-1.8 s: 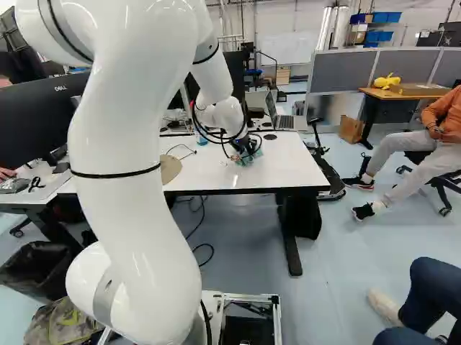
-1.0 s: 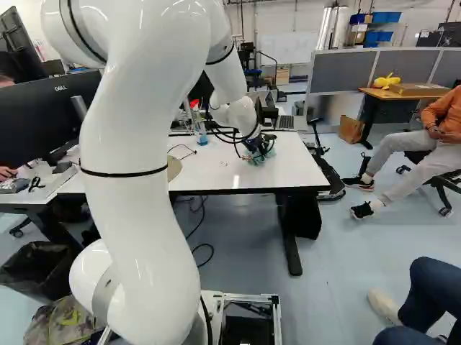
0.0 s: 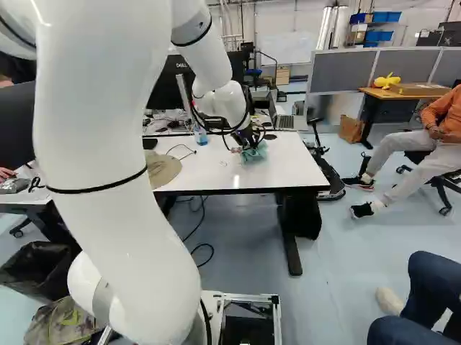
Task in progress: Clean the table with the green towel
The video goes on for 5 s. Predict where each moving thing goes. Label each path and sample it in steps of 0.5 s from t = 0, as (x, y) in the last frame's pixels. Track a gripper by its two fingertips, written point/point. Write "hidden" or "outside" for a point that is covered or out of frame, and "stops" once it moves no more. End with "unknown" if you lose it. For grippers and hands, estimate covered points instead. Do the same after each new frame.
green towel: (254, 152) (248, 155) (244, 156) (243, 155) (237, 152) (230, 149) (229, 149) (228, 151) (228, 153) (228, 154) (227, 157)
robot's right gripper: (253, 153)/(257, 153) (246, 157)/(251, 157) (244, 156)/(249, 157) (244, 156)/(249, 157) (238, 153)/(243, 153) (230, 149)/(234, 150) (228, 150)/(233, 150) (227, 149)/(231, 150) (227, 152)/(232, 152) (227, 154)/(232, 154) (226, 158)/(230, 158)

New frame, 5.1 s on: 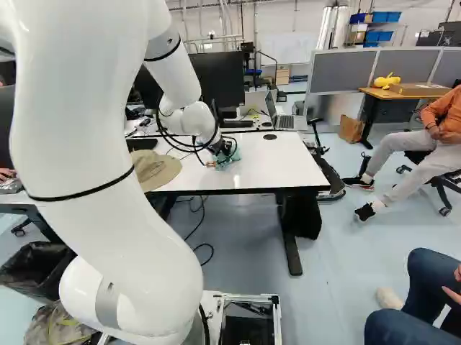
green towel: (227, 157) (226, 159) (225, 161) (224, 162) (224, 162) (226, 161) (228, 159) (224, 156) (215, 158) (213, 161) (217, 159)
robot's right gripper: (226, 157)/(230, 158) (225, 160)/(230, 160) (225, 165)/(229, 165) (225, 166)/(229, 166) (225, 166)/(229, 166) (226, 165)/(231, 165) (230, 161)/(234, 161) (223, 158)/(227, 158) (214, 160)/(219, 160) (215, 165)/(220, 165) (225, 165)/(230, 165)

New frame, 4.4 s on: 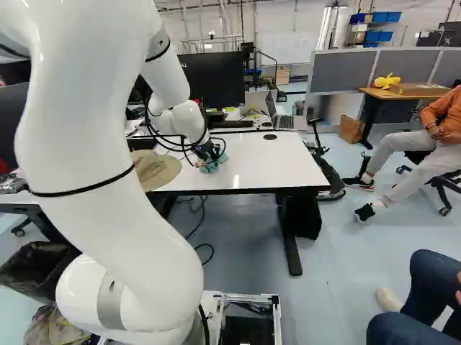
green towel: (212, 161) (216, 160) (220, 158) (224, 157) (215, 158) (214, 162) (225, 162) (225, 161) (220, 162) (215, 164) (212, 164)
robot's right gripper: (214, 164)/(218, 164) (223, 165)/(228, 165) (229, 162)/(233, 162) (223, 159)/(228, 159) (215, 161)/(219, 161) (216, 165)/(221, 165) (226, 165)/(230, 165) (225, 163)/(230, 163) (220, 162)/(225, 162) (215, 164)/(220, 165) (211, 166)/(216, 166)

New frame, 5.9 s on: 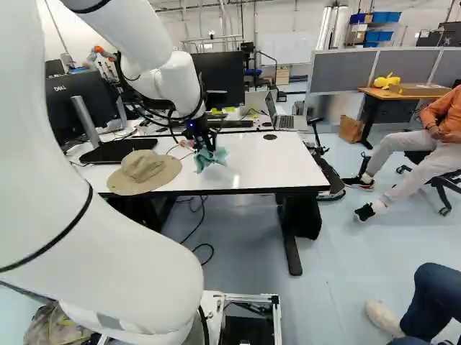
green towel: (210, 158) (217, 155) (224, 152) (226, 152) (225, 155) (224, 157) stops
robot's right gripper: (210, 159)/(215, 160) (212, 157)/(218, 157) (223, 154)/(228, 154) (227, 150)/(231, 151) (224, 152)/(228, 152) (224, 157)/(228, 157) (224, 158)/(228, 158) (223, 162)/(227, 163) (222, 165)/(227, 165) (222, 165)/(227, 166) (226, 164)/(231, 164)

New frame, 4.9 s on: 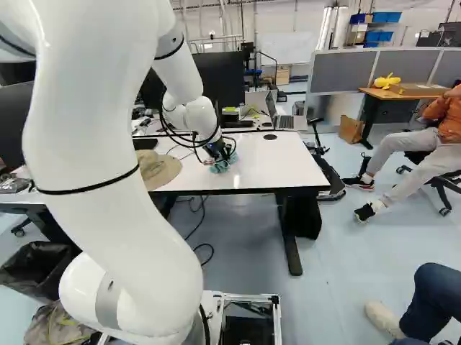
green towel: (223, 161) (228, 157) (223, 155) (216, 157) (218, 160) (225, 158) (232, 156) (223, 157) (217, 161) (220, 164) (227, 162)
robot's right gripper: (225, 164)/(229, 165) (229, 159)/(233, 160) (223, 157)/(227, 157) (215, 160)/(220, 160) (219, 164)/(223, 164) (229, 163)/(233, 164) (231, 159)/(236, 160) (222, 160)/(226, 160) (217, 164)/(221, 165) (222, 167)/(227, 168) (229, 166)/(234, 166)

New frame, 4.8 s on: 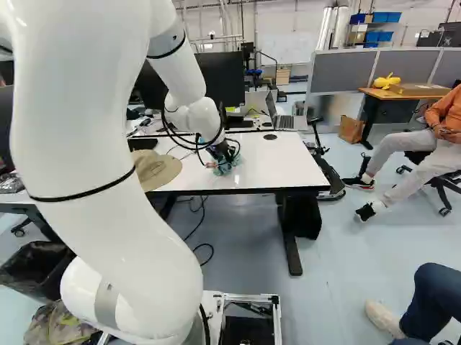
green towel: (227, 163) (228, 160) (227, 158) (221, 157) (215, 159) (212, 160) (214, 158) (223, 152) (234, 146) (242, 140) (250, 136)
robot's right gripper: (228, 167)/(233, 167) (229, 163)/(234, 164) (227, 158)/(232, 159) (220, 157)/(225, 158) (215, 160)/(220, 160) (211, 161)/(216, 161) (211, 161)/(217, 161) (223, 153)/(228, 154) (234, 146)/(238, 147) (241, 141)/(246, 142) (249, 137)/(254, 138)

